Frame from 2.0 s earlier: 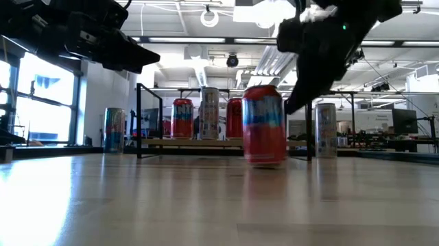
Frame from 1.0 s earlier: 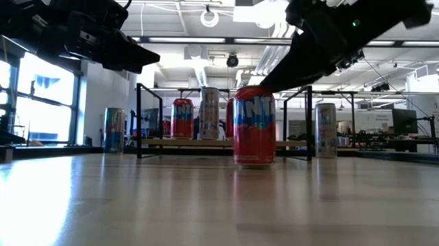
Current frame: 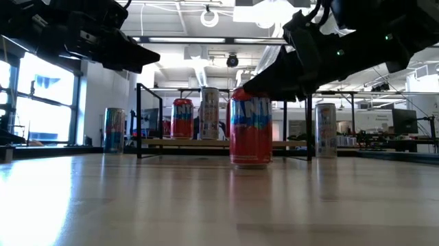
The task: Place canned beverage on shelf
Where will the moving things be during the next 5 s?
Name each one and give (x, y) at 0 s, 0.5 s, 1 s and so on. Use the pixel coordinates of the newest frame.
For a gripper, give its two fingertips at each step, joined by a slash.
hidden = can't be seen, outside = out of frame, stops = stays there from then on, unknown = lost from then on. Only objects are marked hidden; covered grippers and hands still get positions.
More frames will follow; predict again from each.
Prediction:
red and blue Fanta can: (251, 128) (248, 127) (232, 114) (197, 81) (169, 107) (174, 115) (172, 114) (170, 113) (168, 113) (169, 113) (172, 114)
robot's left gripper: (160, 58)/(160, 58) (160, 58)/(160, 58) (156, 56)/(156, 56) (138, 30)/(138, 30) (130, 25)/(130, 25) stops
robot's right gripper: (244, 88)/(250, 97) (240, 90)/(246, 100) (237, 84)/(241, 92) (193, 47)/(201, 56) (163, 78)/(171, 82) (167, 89)/(175, 92) (165, 90)/(175, 94) (159, 84)/(169, 88) (167, 84)/(178, 86) (160, 78)/(172, 81) (169, 87)/(182, 88)

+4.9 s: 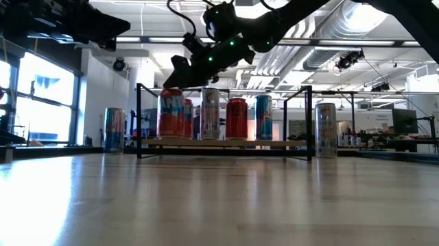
robot's right gripper: (166, 86)/(179, 87) (169, 83)/(182, 83) (197, 46)/(202, 46) (228, 77)/(228, 77) (294, 45)/(294, 45) (318, 80)/(323, 80) (314, 90)/(331, 93) (310, 102)/(327, 104) (310, 96)/(327, 97) (312, 111)/(330, 111) (313, 118)/(328, 117)

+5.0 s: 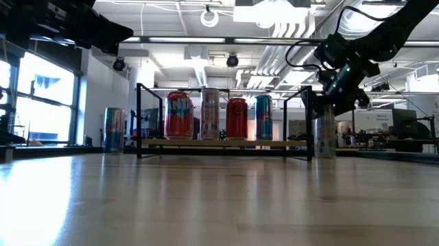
tall slim silver can: (324, 131) (324, 124) (333, 94) (296, 60) (257, 40) (209, 73) (207, 100) (208, 106) (208, 108) stops
robot's right gripper: (313, 118)/(328, 117) (313, 110)/(328, 110) (323, 80)/(338, 81) (308, 24)/(323, 27) (242, 9)/(257, 14) (197, 55)/(211, 58) (196, 80)/(211, 83) (199, 86)/(214, 88) (199, 88)/(214, 90) (197, 87)/(214, 90) (195, 79)/(212, 81)

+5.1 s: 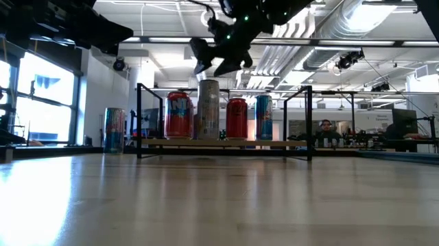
robot's left gripper: (133, 33)/(133, 33) (133, 33)/(133, 33) (133, 33)/(133, 33) (133, 32)/(133, 32) (133, 32)/(133, 32) (136, 40)/(136, 40) (138, 44)/(138, 44) stops
robot's right gripper: (195, 72)/(213, 75) (210, 75)/(215, 75) (208, 72)/(209, 72) (354, 45)/(354, 45) outside outside outside outside outside outside outside

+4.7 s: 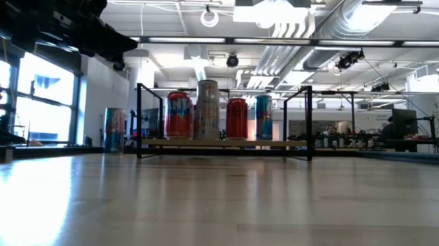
robot's right gripper: outside outside outside outside outside outside outside outside outside outside (375, 23)/(390, 32)

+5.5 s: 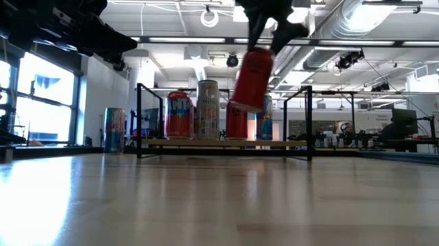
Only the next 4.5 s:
red Coca-Cola can: (252, 80) (231, 95) (235, 104) (239, 114) stops
robot's left gripper: (137, 44)/(137, 44) (137, 43)/(137, 43) (137, 43)/(137, 43) (137, 43)/(137, 43) (137, 43)/(137, 43) (137, 44)/(137, 44) (137, 48)/(137, 48) (141, 45)/(141, 45) (125, 36)/(125, 36) (118, 84)/(118, 84)
robot's right gripper: (253, 51)/(269, 60) (232, 71)/(246, 78) (236, 88)/(249, 92) (233, 93)/(248, 97) (229, 93)/(243, 96) (225, 60)/(233, 58) (189, 59)/(190, 59) (210, 47)/(210, 47) (248, 23)/(248, 23) (253, 18)/(253, 18)

